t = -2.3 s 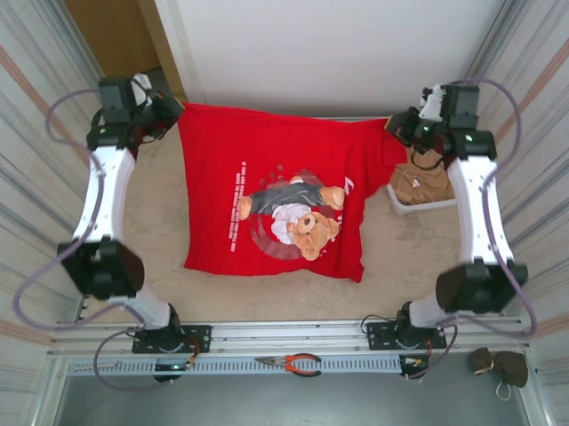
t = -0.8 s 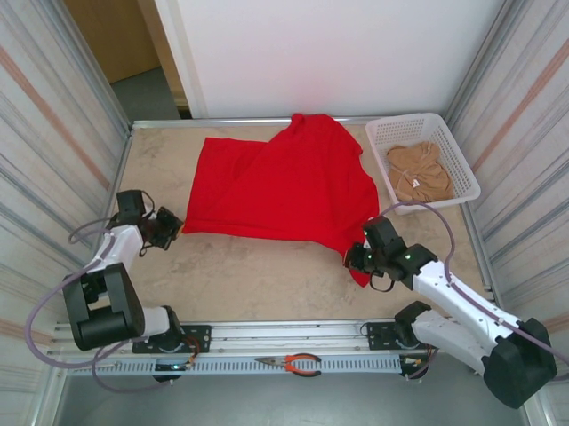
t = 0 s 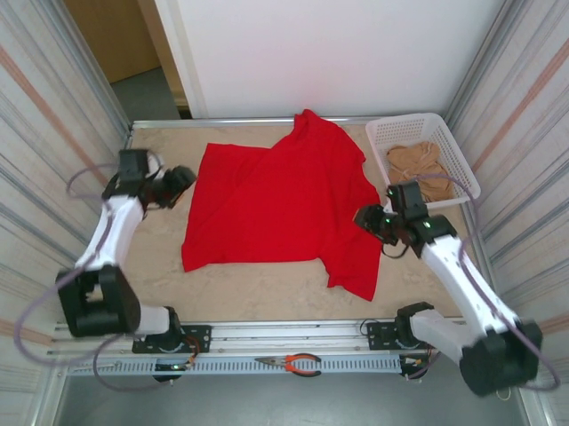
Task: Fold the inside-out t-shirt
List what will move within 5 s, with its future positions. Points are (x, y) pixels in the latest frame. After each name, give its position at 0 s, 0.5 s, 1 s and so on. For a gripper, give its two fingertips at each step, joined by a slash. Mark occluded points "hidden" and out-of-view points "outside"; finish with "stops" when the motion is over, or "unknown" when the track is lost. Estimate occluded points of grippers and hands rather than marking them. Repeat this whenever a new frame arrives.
red t-shirt: (288, 204) (287, 209) (286, 212) (284, 215) (283, 215) (286, 217) stops
robot's left gripper: (185, 192)/(196, 180) (225, 213)/(237, 204) (205, 223)/(217, 212) (185, 157)/(197, 150) (197, 160)/(210, 157) (194, 166)/(206, 163) (205, 164)/(205, 164) (187, 163)/(188, 162) (181, 154)/(191, 145) (194, 201)/(207, 192) (221, 237)/(234, 228)
robot's right gripper: (357, 219)/(368, 226) (332, 240)/(341, 245) (329, 254)/(339, 260) (331, 253)/(341, 259) (329, 251)/(339, 257) (338, 258)/(348, 264) (339, 259)/(349, 266) (347, 262)/(355, 267) (344, 259)/(354, 265) (357, 250)/(375, 260) (360, 262)/(377, 272)

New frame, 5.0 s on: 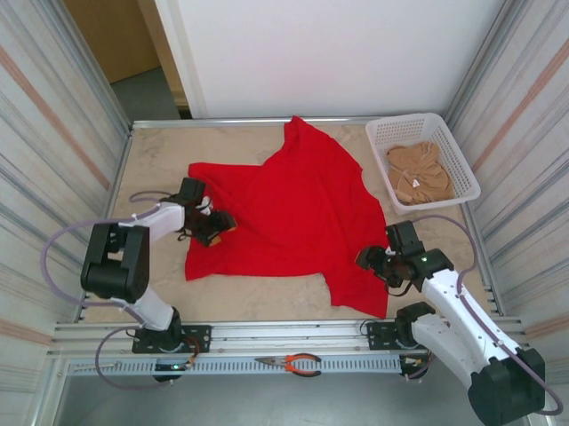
red t-shirt: (290, 217) (284, 207) (285, 207) (285, 207) (285, 207) (284, 205) (284, 203) stops
robot's left gripper: (221, 238)/(234, 229) (197, 199)/(209, 188) (191, 218)/(204, 207) (189, 225)/(202, 213) (186, 231)/(198, 218) (180, 235)/(192, 221) (177, 249)/(189, 235) (177, 252)/(187, 240) (184, 246)/(184, 246) (165, 209)/(173, 200) (187, 264)/(196, 252)
robot's right gripper: (360, 262)/(377, 272) (359, 259)/(376, 270) (346, 299)/(364, 304) (349, 312)/(364, 315) (338, 308)/(350, 311) (346, 291)/(346, 291) (377, 278)/(377, 278) (379, 275)/(379, 275) (376, 270)/(376, 270) (381, 229)/(381, 229) (377, 251)/(377, 251)

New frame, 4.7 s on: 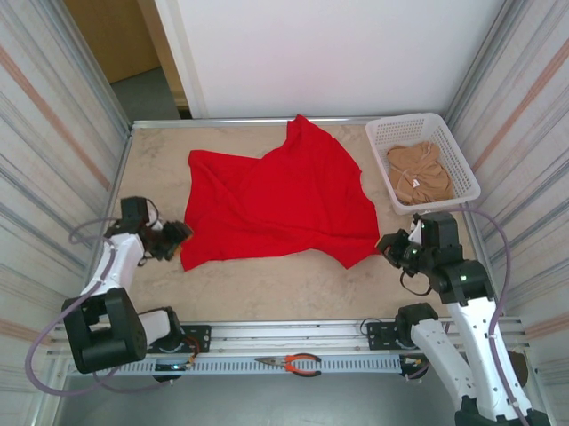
red t-shirt: (284, 200) (284, 200) (286, 193) (288, 186) (286, 188) (286, 202) (284, 198) (282, 190) stops
robot's left gripper: (182, 246)/(191, 235) (187, 265)/(196, 253) (194, 259)/(194, 259) (173, 207)/(173, 206) (175, 214)/(175, 214) (183, 237)/(184, 237) (182, 221)/(182, 220) (182, 205)/(183, 204) (173, 199)/(184, 187) (188, 223)/(198, 211) (191, 222)/(201, 210)
robot's right gripper: (378, 243)/(378, 243) (377, 251)/(377, 251) (377, 251)/(377, 251) (383, 228)/(383, 228) (387, 229)/(387, 229) (383, 259)/(383, 260) (379, 223)/(379, 223) (369, 189)/(372, 192) (333, 204)/(347, 210) (327, 232)/(339, 236) (327, 220)/(328, 220)

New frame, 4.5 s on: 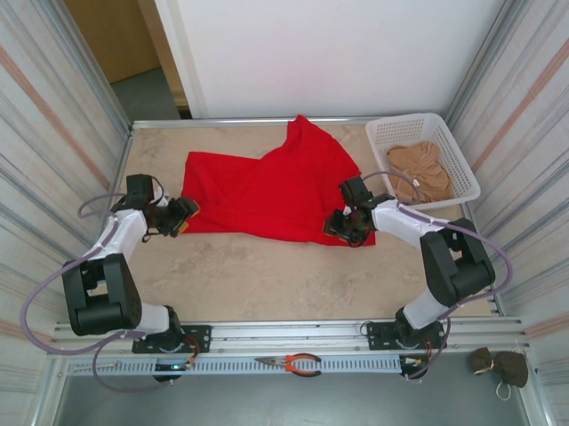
red t-shirt: (282, 190) (281, 189) (280, 189) (280, 188) (281, 189) (284, 190) (289, 193) (292, 194) (286, 196) (280, 204) (278, 208)
robot's left gripper: (188, 223)/(198, 211) (192, 222)/(201, 210) (198, 224)/(207, 212) (180, 236)/(190, 221) (185, 245)/(194, 230) (186, 231)/(186, 231) (167, 234)/(170, 226) (189, 241)/(199, 226) (184, 230)/(184, 229) (170, 256)/(173, 248) (158, 224)/(166, 210)
robot's right gripper: (327, 232)/(339, 236) (327, 220)/(327, 220) (306, 173)/(320, 178) (362, 218)/(379, 229) (356, 228)/(370, 238) (373, 230)/(373, 230) (383, 238)/(383, 238) (382, 242)/(382, 242) (384, 242)/(384, 242) (373, 254)/(379, 258) (349, 214)/(363, 221)

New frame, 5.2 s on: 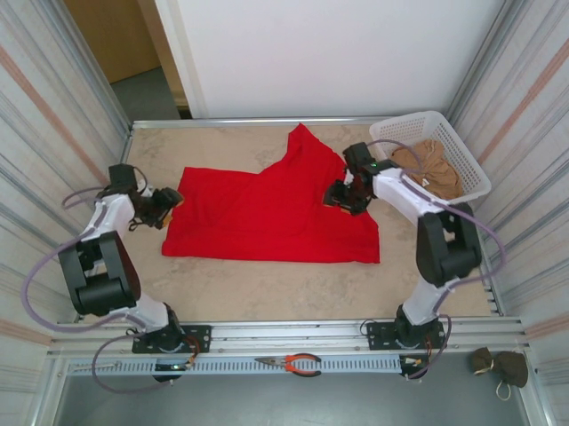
red t-shirt: (278, 208) (277, 206) (276, 205) (275, 203) (276, 204) (275, 215) stops
robot's left gripper: (172, 216)/(182, 202) (179, 214)/(190, 201) (180, 213)/(190, 200) (194, 213)/(205, 200) (198, 231)/(209, 218) (187, 244)/(199, 230) (163, 179)/(179, 166) (175, 192)/(193, 182) (180, 193)/(189, 187) (182, 192)/(194, 183) (178, 192)/(191, 182)
robot's right gripper: (328, 204)/(341, 209) (316, 208)/(316, 208) (306, 190)/(309, 191) (324, 208)/(337, 214) (350, 231)/(361, 240) (359, 241)/(371, 251) (333, 141)/(346, 149) (305, 122)/(320, 126) (296, 139)/(310, 143) (293, 131)/(307, 137) (294, 142)/(294, 142)

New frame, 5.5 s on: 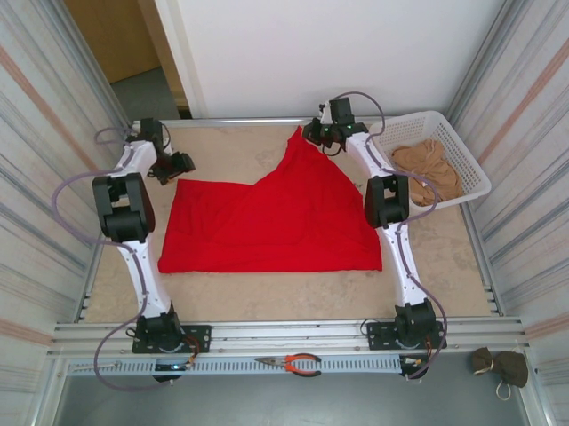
red t-shirt: (276, 218) (276, 218) (276, 215) (274, 218) (271, 222) (272, 228) (273, 233) stops
robot's left gripper: (176, 179)/(191, 171) (183, 185)/(185, 184) (176, 174)/(177, 173) (175, 187)/(175, 187) (168, 183)/(169, 183) (166, 198)/(166, 197) (160, 220)/(167, 204) (192, 204)/(203, 191) (193, 215)/(204, 203) stops
robot's right gripper: (302, 135)/(302, 135) (301, 137)/(301, 137) (314, 129)/(314, 129) (329, 153)/(329, 153) (344, 166)/(344, 166) (350, 190)/(350, 190) (355, 230)/(370, 236) (320, 211)/(335, 214) (321, 218)/(322, 218) (325, 220)/(325, 220) (320, 261)/(337, 263)

